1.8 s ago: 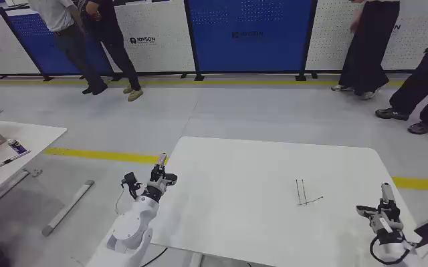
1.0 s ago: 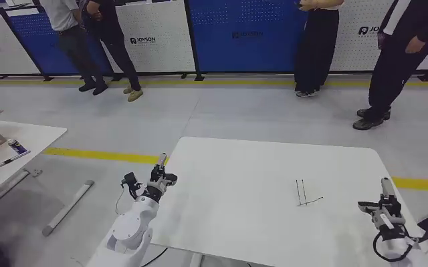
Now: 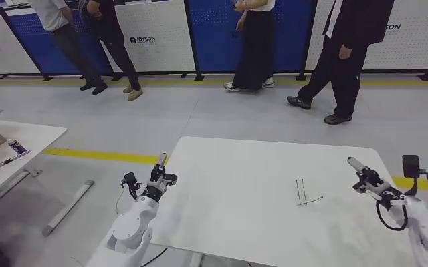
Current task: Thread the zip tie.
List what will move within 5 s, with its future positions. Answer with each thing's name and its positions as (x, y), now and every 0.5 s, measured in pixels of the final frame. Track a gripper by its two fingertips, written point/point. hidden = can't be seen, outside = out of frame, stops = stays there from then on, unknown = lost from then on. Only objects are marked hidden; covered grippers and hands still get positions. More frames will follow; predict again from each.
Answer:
robot's right gripper: (350, 158)/(358, 182) (319, 172)/(340, 192) (317, 173)/(341, 191) (314, 184)/(343, 198) (317, 188)/(338, 198) (315, 191)/(336, 201) (310, 189)/(331, 200) (312, 187)/(335, 200) (321, 193)/(327, 197) (316, 192)/(329, 199) (317, 194)/(323, 197)

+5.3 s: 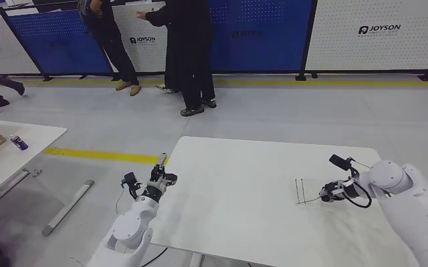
black zip tie: (309, 201) (314, 195) (317, 199) (310, 192) (298, 179) (285, 169) (272, 173) (265, 174) (264, 176) (259, 175) (254, 175)
robot's left gripper: (172, 175)/(163, 152) (172, 175)/(163, 152) (172, 175)/(163, 152) (172, 175)/(163, 152) (172, 175)/(163, 152) (172, 175)/(163, 152) (172, 175)/(163, 152) (193, 187)/(191, 160) (201, 193)/(198, 164) (220, 196)/(213, 163) (227, 199)/(216, 164)
robot's right gripper: (319, 195)/(320, 195) (323, 192)/(324, 192) (329, 197)/(329, 197) (326, 187)/(327, 187) (315, 181)/(316, 181) (305, 167)/(305, 167) (284, 169)/(284, 169) (277, 169)/(277, 169) (275, 170)/(276, 170) (264, 170)/(265, 170) (263, 169)/(263, 168)

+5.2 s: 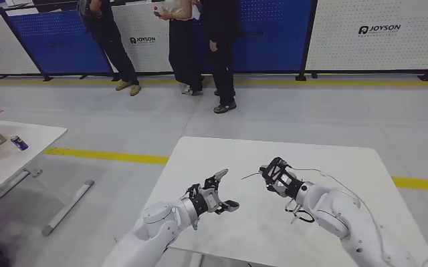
black zip tie: (252, 175) (249, 177) (247, 181) (247, 181) (247, 181) (247, 181) (247, 181) (245, 181) stops
robot's left gripper: (237, 204)/(225, 166) (239, 202)/(227, 164) (244, 203)/(231, 164) (244, 197)/(230, 161) (247, 194)/(237, 166) (246, 182)/(245, 178) (247, 181)/(247, 181) (245, 179)/(245, 179) (241, 179)/(241, 178) (239, 176)/(239, 176) (242, 180)/(243, 180)
robot's right gripper: (259, 170)/(259, 170) (256, 173)/(257, 173) (254, 177)/(254, 177) (254, 177)/(254, 177) (254, 177)/(254, 177) (254, 177)/(254, 177) (254, 177)/(254, 177) (254, 179)/(257, 173) (262, 190)/(287, 168) (265, 188)/(287, 174) (274, 193)/(284, 192)

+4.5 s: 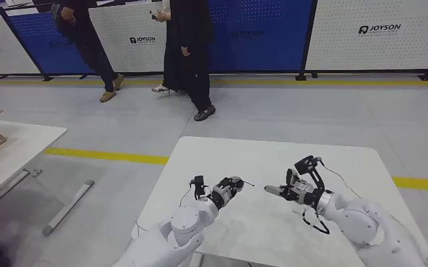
robot's left gripper: (239, 176)/(239, 176) (242, 180)/(243, 180) (242, 180)/(243, 180) (242, 180)/(243, 180) (244, 180)/(244, 180) (244, 180)/(244, 180) (244, 180)/(244, 180) (244, 180)/(244, 180) (244, 180)/(244, 180) (244, 180)/(244, 180) (242, 185)/(245, 175)
robot's right gripper: (265, 188)/(287, 174) (274, 193)/(284, 192) (276, 190)/(283, 197) (273, 187)/(279, 202) (273, 187)/(279, 202) (262, 183)/(269, 202) (258, 184)/(265, 204) (258, 180)/(263, 201) (254, 183)/(258, 195) (253, 189)/(253, 189) (255, 189)/(255, 189)

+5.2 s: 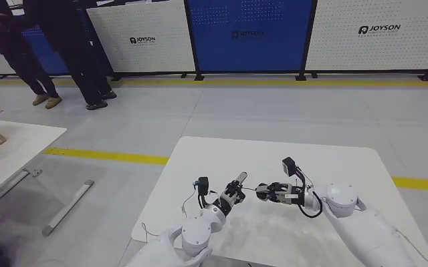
robot's left gripper: (240, 191)/(245, 171) (243, 200)/(249, 175) (245, 202)/(250, 177) (248, 200)/(252, 175) (254, 195)/(257, 183) (255, 188)/(255, 187) (251, 197)/(254, 178) (256, 188)/(256, 187) (256, 188)/(256, 187) (252, 186)/(252, 186) (251, 185)/(251, 185)
robot's right gripper: (255, 189)/(255, 189) (258, 191)/(258, 191) (260, 192)/(260, 192) (260, 192)/(260, 192) (260, 192)/(260, 192) (260, 192)/(260, 192) (260, 192)/(260, 192) (260, 192)/(260, 192) (260, 191)/(260, 191) (285, 176)/(283, 193) (289, 175)/(286, 194)

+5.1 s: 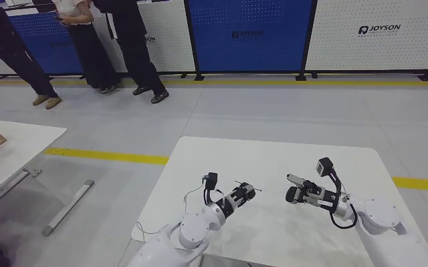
black zip tie: (248, 186) (252, 184) (256, 176) (251, 169) (240, 154) (240, 157) (237, 163) (235, 168) (236, 179) (238, 182) (238, 187)
robot's left gripper: (253, 185)/(253, 185) (256, 185)/(256, 185) (261, 175)/(261, 174) (254, 162)/(254, 162) (245, 151)/(245, 151) (245, 151)/(245, 151) (241, 164)/(242, 164) (239, 167)/(239, 167) (240, 179)/(240, 179) (241, 182)/(241, 182) (243, 188)/(243, 188)

